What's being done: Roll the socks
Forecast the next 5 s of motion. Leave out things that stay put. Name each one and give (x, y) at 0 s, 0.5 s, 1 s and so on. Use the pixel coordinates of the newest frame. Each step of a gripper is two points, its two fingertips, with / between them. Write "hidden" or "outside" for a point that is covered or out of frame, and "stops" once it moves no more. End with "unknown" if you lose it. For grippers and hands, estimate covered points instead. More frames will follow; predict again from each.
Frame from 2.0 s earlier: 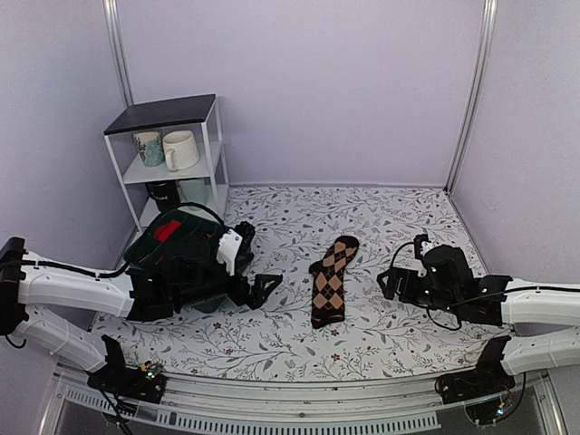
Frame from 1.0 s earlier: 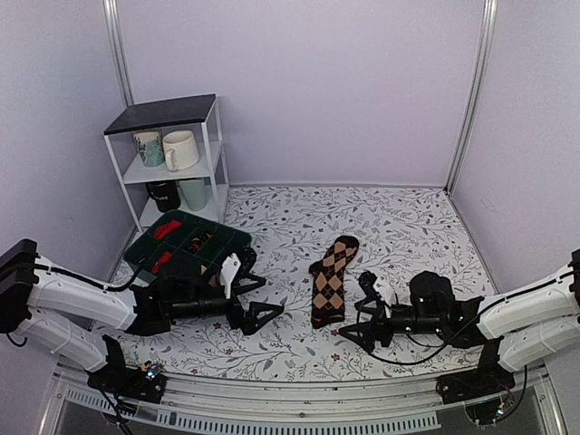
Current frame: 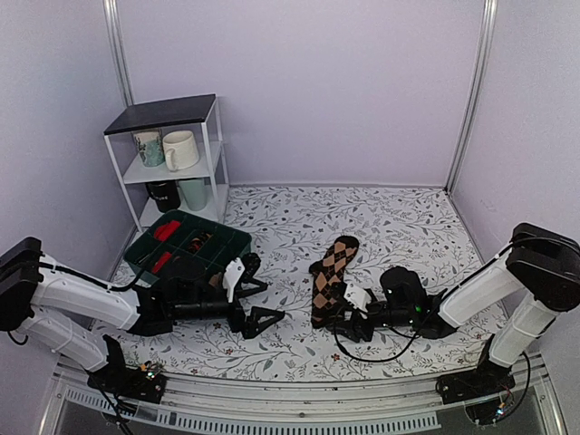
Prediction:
brown argyle socks: (332, 280) (332, 280) (331, 285) (328, 300) (327, 304) (327, 304) (327, 305) stops
robot's left gripper: (268, 287)/(284, 315) (268, 288)/(284, 317) (271, 291)/(284, 319) (284, 321)/(289, 348) (303, 335)/(305, 361) (308, 337)/(311, 362) (313, 337)/(316, 352) (316, 347)/(316, 347) (314, 350)/(314, 350) stops
robot's right gripper: (327, 326)/(334, 306) (329, 330)/(333, 316) (330, 328)/(330, 327) (323, 347)/(324, 347) (323, 351)/(323, 351) (323, 351)/(323, 351) (323, 352)/(323, 352) (323, 352)/(323, 352) (338, 339)/(341, 331) (333, 354)/(336, 340) (320, 356)/(322, 340)

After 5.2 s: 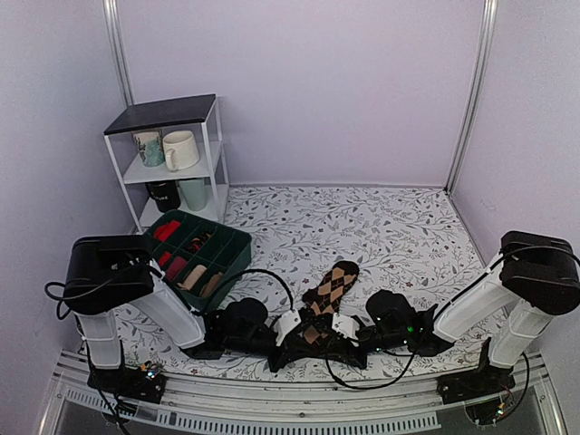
robot's left gripper: (314, 352)/(314, 352) (308, 344)/(311, 355) (304, 350)/(307, 366) (303, 346)/(308, 364) (309, 357)/(310, 372) (317, 352)/(318, 369) (314, 345)/(316, 359) (314, 359)/(314, 360) (304, 359)/(304, 360) stops
robot's right gripper: (319, 356)/(320, 346) (319, 353)/(319, 352) (319, 348)/(320, 348) (324, 355)/(324, 355) (324, 355)/(324, 355) (324, 355)/(324, 355) (325, 356)/(325, 356) (325, 355)/(326, 355) (336, 343)/(339, 332) (327, 365)/(329, 349) (318, 365)/(320, 353)

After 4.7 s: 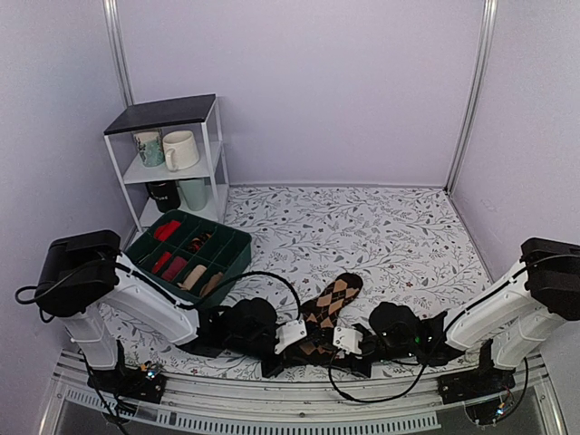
robot's left gripper: (306, 360)/(307, 361) (307, 359)/(307, 360) (309, 359)/(309, 360) (310, 360)/(310, 361) (310, 360)/(310, 361) (308, 353)/(310, 362) (286, 287)/(306, 328) (282, 303)/(293, 341) (302, 344)/(299, 375) (314, 347)/(310, 374) (322, 347)/(318, 373)
robot's right gripper: (321, 365)/(323, 349) (316, 361)/(317, 358) (325, 365)/(328, 351) (332, 365)/(334, 348) (324, 369)/(326, 355) (323, 360)/(323, 359) (328, 363)/(329, 362) stops

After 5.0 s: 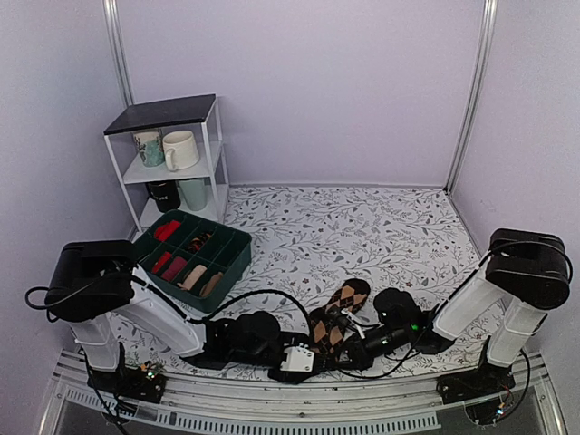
robot's left gripper: (321, 348)/(317, 373) (310, 342)/(309, 367) (314, 349)/(312, 369) (318, 354)/(317, 369) (317, 362)/(317, 363) (318, 364)/(318, 366) (319, 363)/(319, 364) (318, 364)/(318, 365) (320, 365)/(320, 366) (306, 341)/(307, 356) (327, 342)/(326, 359)
robot's right gripper: (326, 364)/(326, 364) (329, 364)/(330, 363) (331, 364)/(332, 364) (332, 364)/(332, 364) (332, 364)/(332, 364) (344, 344)/(348, 339) (346, 370)/(351, 355) (336, 372)/(341, 357) (336, 367)/(337, 365) (343, 365)/(343, 364) (339, 363)/(340, 362)

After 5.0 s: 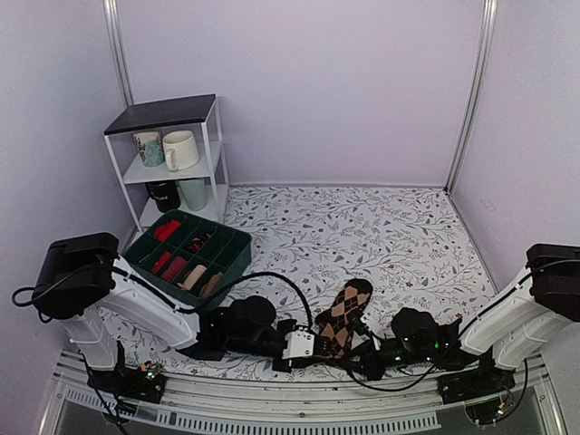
robot's left gripper: (327, 342)/(326, 359) (321, 346)/(319, 363) (321, 348)/(319, 366) (325, 356)/(324, 364) (326, 360)/(326, 362) (319, 364)/(319, 365) (317, 364)/(317, 365) (317, 365)/(318, 366) (317, 365)/(318, 366) (295, 337)/(297, 354) (320, 348)/(318, 369)
robot's right gripper: (339, 363)/(340, 362) (339, 363)/(339, 363) (339, 364)/(340, 363) (339, 364)/(339, 363) (347, 357)/(351, 352) (360, 353)/(366, 342) (339, 373)/(345, 355) (331, 378)/(334, 363) (329, 371)/(330, 368) (337, 366)/(338, 364) (340, 366)/(341, 364)

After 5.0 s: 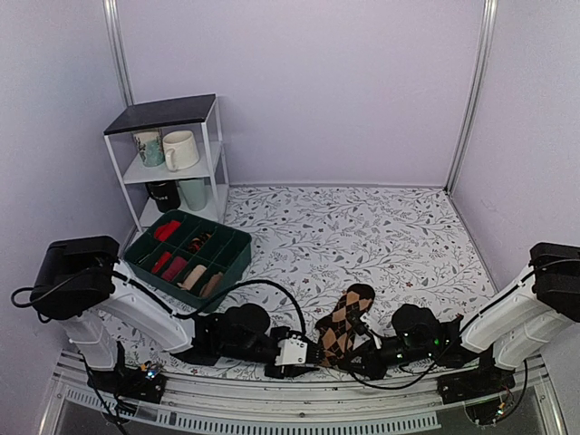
brown argyle socks: (343, 326) (344, 326) (349, 328) (347, 330) (345, 332) (345, 332) (345, 332) (346, 332) (349, 332) (349, 337) (349, 337)
robot's left gripper: (320, 348)/(318, 369) (326, 354)/(322, 374) (331, 357)/(330, 362) (322, 361)/(322, 362) (325, 362)/(325, 363) (324, 362)/(324, 363) (324, 363)/(324, 364) (319, 355)/(320, 361) (314, 344)/(314, 362) (321, 352)/(318, 374) (330, 355)/(326, 377)
robot's right gripper: (340, 366)/(341, 364) (341, 366)/(342, 365) (342, 368)/(343, 367) (353, 347)/(360, 337) (350, 364)/(357, 348) (341, 370)/(348, 350) (335, 366)/(337, 361) (341, 363)/(343, 360) (343, 364)/(344, 362) (341, 371)/(342, 370) (341, 370)/(342, 370)

